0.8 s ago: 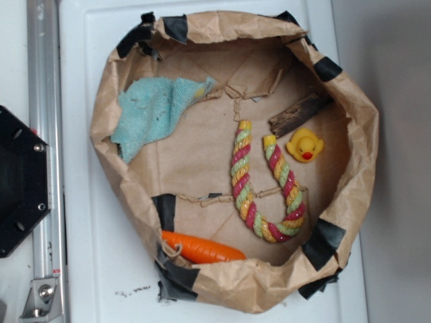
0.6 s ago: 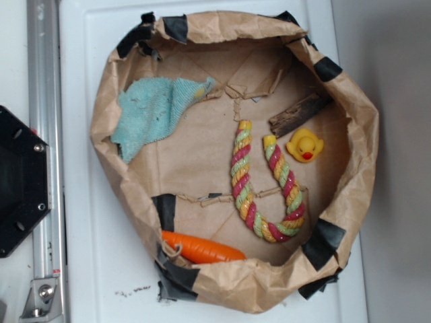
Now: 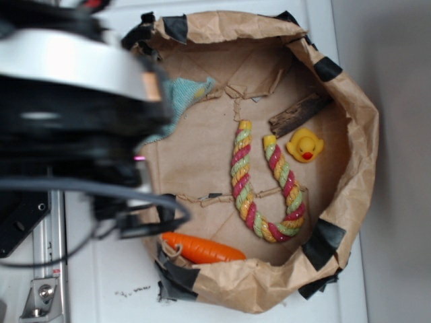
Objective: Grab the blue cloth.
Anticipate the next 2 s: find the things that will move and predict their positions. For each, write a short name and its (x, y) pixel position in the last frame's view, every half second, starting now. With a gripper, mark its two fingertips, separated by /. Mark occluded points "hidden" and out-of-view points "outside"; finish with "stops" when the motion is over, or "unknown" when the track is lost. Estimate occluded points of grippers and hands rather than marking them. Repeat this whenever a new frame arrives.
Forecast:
robot's right gripper: (80, 90)/(97, 191) (217, 94)/(220, 169) (192, 94)/(187, 154) (174, 85)/(173, 126) (168, 95)/(167, 119)

